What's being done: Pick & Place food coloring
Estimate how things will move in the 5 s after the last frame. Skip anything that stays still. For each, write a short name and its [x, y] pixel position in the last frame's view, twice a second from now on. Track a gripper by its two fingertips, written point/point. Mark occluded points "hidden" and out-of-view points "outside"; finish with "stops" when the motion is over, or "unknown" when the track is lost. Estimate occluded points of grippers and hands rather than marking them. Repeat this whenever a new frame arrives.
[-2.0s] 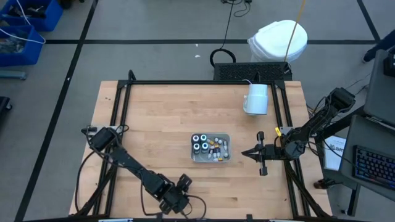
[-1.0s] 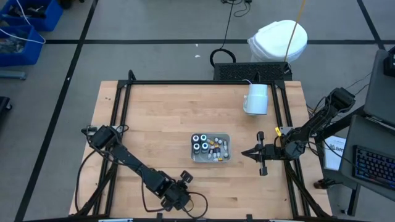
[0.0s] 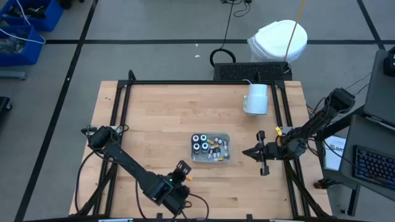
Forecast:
small yellow and white food coloring bottle: [187, 178] [193, 172] [199, 166] [201, 163] [202, 163] [202, 163] [204, 167] [211, 178] [215, 183] [213, 184] [212, 187]
robot's left gripper: [186, 173]/[185, 174] [192, 160]/[191, 162] [199, 161]/[198, 163] [199, 158]/[199, 160] [201, 159]/[200, 161] [201, 160]/[200, 162] [201, 160]/[199, 167] [180, 164]/[179, 174] [182, 164]/[181, 171] [189, 171]/[186, 179] [195, 172]/[190, 187]
robot's right gripper: [242, 152]/[242, 152] [219, 177]/[219, 176] [207, 168]/[208, 164] [204, 169]/[206, 164] [202, 163]/[204, 159] [203, 163]/[204, 161] [204, 165]/[205, 163] [214, 181]/[215, 179] [214, 181]/[215, 179] [215, 186]/[215, 185] [213, 186]/[213, 185]

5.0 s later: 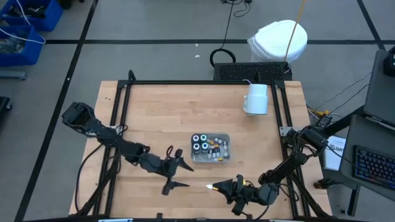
small yellow and white food coloring bottle: [212, 187] [212, 189] [212, 191] [210, 189] [209, 187] [208, 185] [208, 184] [207, 184] stops
robot's left gripper: [195, 172]/[190, 187] [195, 166]/[192, 181] [195, 160]/[194, 175] [200, 171]/[197, 185] [202, 175]/[197, 190] [202, 175]/[197, 190] [202, 169]/[199, 184] [208, 179]/[203, 194] [210, 181]/[207, 195] [209, 185]/[208, 189] [209, 185]/[208, 189]
robot's right gripper: [213, 186]/[213, 185] [212, 188]/[213, 187] [212, 190]/[213, 189] [211, 190]/[211, 188] [210, 186]/[211, 184] [209, 184]/[209, 183] [208, 183]/[208, 182] stops

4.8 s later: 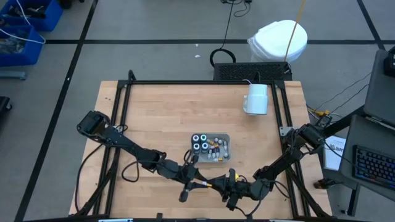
small yellow and white food coloring bottle: [207, 184] [207, 177] [202, 175] [204, 157] [209, 147] hidden hidden hidden hidden hidden hidden
robot's left gripper: [209, 186]/[208, 189] [208, 179]/[207, 183] [205, 174]/[204, 177] [203, 154]/[202, 158] [209, 145]/[209, 149] [215, 144]/[214, 147] [222, 142]/[220, 144] [219, 146]/[216, 148] [218, 152]/[215, 152] stops
robot's right gripper: [206, 182]/[207, 180] [208, 178]/[209, 176] [214, 169]/[217, 164] [233, 152]/[236, 145] [236, 146]/[237, 140] stops

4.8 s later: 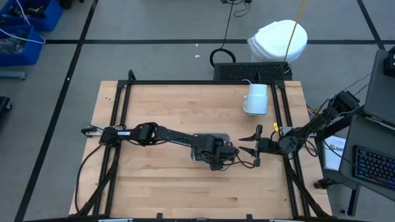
robot's left gripper: [218, 151]/[213, 151] [223, 140]/[217, 140] [224, 154]/[218, 155] [172, 142]/[172, 142] [174, 137]/[174, 137] [172, 125]/[172, 126] stops
robot's right gripper: [238, 146]/[239, 140] [238, 146]/[239, 140] [238, 146]/[239, 140] [238, 146]/[239, 140] [236, 143]/[237, 137] [228, 140]/[228, 136] [224, 146]/[222, 139] [219, 147]/[216, 138] [221, 150]/[218, 142] [224, 148]/[222, 142] [225, 148]/[222, 144]

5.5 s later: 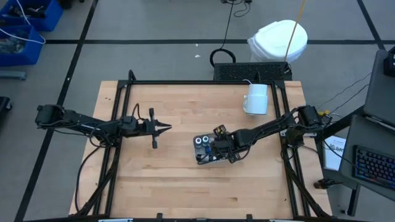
robot's left gripper: [172, 126]/[173, 127] [172, 126]/[173, 127] [172, 126]/[173, 127] [172, 126]/[173, 127] [169, 123]/[170, 125] [161, 125]/[161, 125] [161, 128]/[161, 128] [166, 138]/[166, 138] [180, 155]/[180, 155] [189, 155]/[189, 155] [190, 143]/[190, 144]
robot's right gripper: [221, 142]/[221, 141] [220, 147]/[219, 146] [219, 145]/[218, 140] [218, 140]/[218, 140] [231, 124]/[231, 124] [243, 121]/[243, 121] [245, 125]/[245, 125] [243, 131]/[243, 131] [243, 138]/[243, 138] [237, 144]/[237, 144] [230, 149]/[230, 149]

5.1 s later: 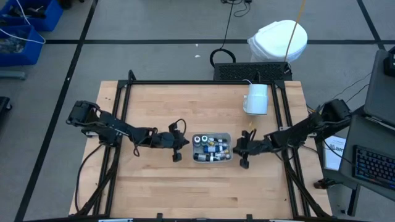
robot's left gripper: [190, 143]/[190, 143] [189, 144]/[189, 144] [173, 133]/[173, 134] [163, 125]/[163, 125] [155, 124]/[155, 124] [157, 126]/[157, 126] stops
robot's right gripper: [230, 151]/[230, 151] [232, 153]/[232, 153] [236, 142]/[236, 142] [240, 133]/[240, 133] [246, 134]/[246, 134] [248, 133]/[248, 133] stops

